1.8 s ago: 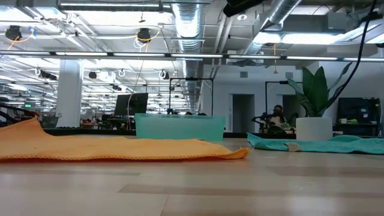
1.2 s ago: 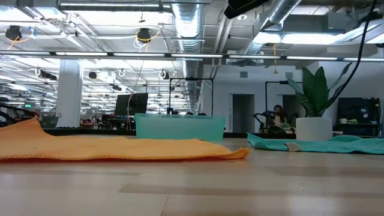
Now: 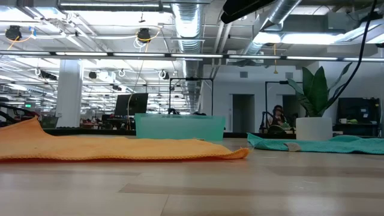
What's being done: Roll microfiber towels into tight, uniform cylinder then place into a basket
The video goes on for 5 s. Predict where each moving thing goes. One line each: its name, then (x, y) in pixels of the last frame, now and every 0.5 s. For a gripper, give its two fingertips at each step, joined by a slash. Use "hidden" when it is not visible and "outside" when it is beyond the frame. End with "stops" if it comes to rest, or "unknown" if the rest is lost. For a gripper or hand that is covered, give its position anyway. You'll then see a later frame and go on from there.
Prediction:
orange microfiber towel: (111, 147) (111, 147) (109, 147) (109, 147) (109, 147) (109, 147) (109, 147) (109, 147) (107, 147) (116, 138) (124, 129)
robot's right gripper: (224, 14)/(221, 23) (224, 14)/(221, 23) (224, 14)/(222, 23) (231, 61)/(228, 61) (222, 113)/(214, 105) (211, 157)/(202, 141) (218, 173)/(211, 157) (215, 170)/(214, 169) (218, 157)/(218, 157) (229, 140)/(229, 140) (231, 98)/(231, 98)

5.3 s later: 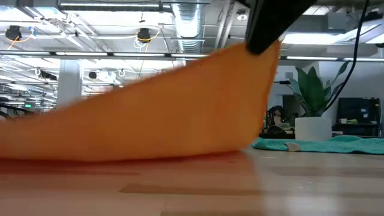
orange microfiber towel: (129, 123) (134, 99) (142, 108) (135, 117) (128, 132) (127, 139) (126, 142) (126, 144) stops
robot's left gripper: outside outside outside (5, 59)/(5, 59) (33, 89)/(33, 89) (41, 91)/(41, 91) (42, 91)/(41, 95) (40, 93)/(37, 101) (43, 103)/(37, 111) (46, 110)/(37, 118) (72, 111)/(67, 119)
robot's right gripper: (248, 58)/(248, 58) (265, 8)/(265, 8) (264, 64)/(264, 64) (229, 71)/(229, 71) (233, 111)/(233, 111) (230, 122)/(230, 122) (226, 122)/(226, 122) (225, 125)/(225, 122) (224, 127)/(225, 120) (232, 120)/(232, 113) (235, 114)/(235, 108)

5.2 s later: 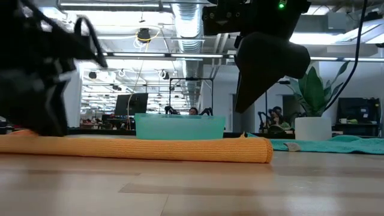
orange microfiber towel: (125, 146) (122, 145) (123, 144) (123, 144) (114, 146) (73, 155) (65, 155) (65, 156) (68, 161) stops
robot's left gripper: (66, 135)/(60, 143) (81, 137)/(77, 146) (109, 115)/(109, 122) (151, 112)/(154, 117) (146, 151)/(143, 161) (2, 146)/outside (85, 72)/(81, 78) (90, 122)/(92, 128) (117, 142)/(122, 145) (147, 126)/(149, 129) (109, 39)/(103, 40)

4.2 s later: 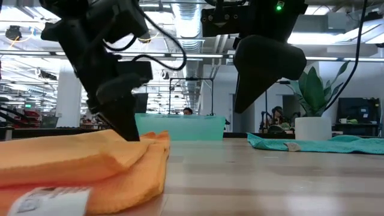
orange microfiber towel: (69, 163) (69, 163) (69, 163) (69, 163) (69, 163) (86, 158) (111, 150) stops
robot's left gripper: (134, 142)/(137, 143) (140, 99)/(141, 101) outside outside (77, 116)/(51, 121) (100, 149)/(88, 155) (116, 136)/(109, 143) (84, 54)/(66, 57) (73, 9)/(53, 8) (83, 105)/(64, 111) (72, 128)/(51, 134)
robot's right gripper: (234, 114)/(234, 109) (236, 115)/(236, 109) (226, 84)/(224, 78) (220, 2)/(214, 1) (218, 12)/(213, 10) (220, 19)/(215, 17) (220, 19)/(216, 17) (222, 20)/(217, 18) (221, 18)/(216, 17) (218, 21)/(214, 20) (214, 27)/(211, 26)

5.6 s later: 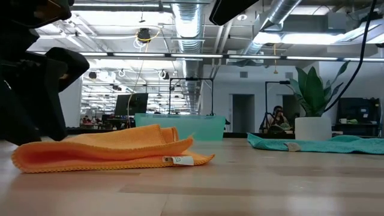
orange microfiber towel: (106, 151) (119, 154) (84, 157) stops
robot's left gripper: (61, 138)/(37, 146) (52, 178)/(20, 195) outside outside (1, 7)/outside outside (7, 55)/outside (37, 71)/(1, 74) (19, 80)/outside (13, 86)/outside (28, 83)/outside
robot's right gripper: (215, 27)/(211, 26) (216, 27)/(212, 26) (223, 29)/(218, 27) (232, 29)/(226, 27) (289, 20)/(281, 16) (254, 25)/(248, 30) outside (274, 83)/(264, 75) (260, 81)/(252, 74) (236, 88)/(232, 84) (226, 75)/(220, 73)

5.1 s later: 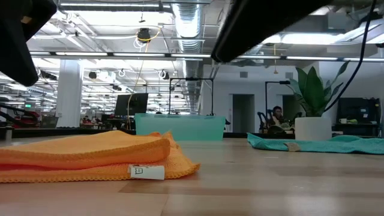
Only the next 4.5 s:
robot's left gripper: (34, 80)/outside (78, 56)/(51, 54) (69, 56)/(33, 52) outside outside (19, 36)/outside (16, 110)/outside (17, 156)/outside (19, 168)/outside (2, 173)/outside
robot's right gripper: (218, 65)/(211, 64) (186, 10)/(181, 18) (153, 35)/(151, 38) outside outside (139, 36)/(135, 41) (136, 147)/(134, 122) (144, 154)/(142, 133) (143, 200)/(142, 170) (145, 179)/(146, 176)

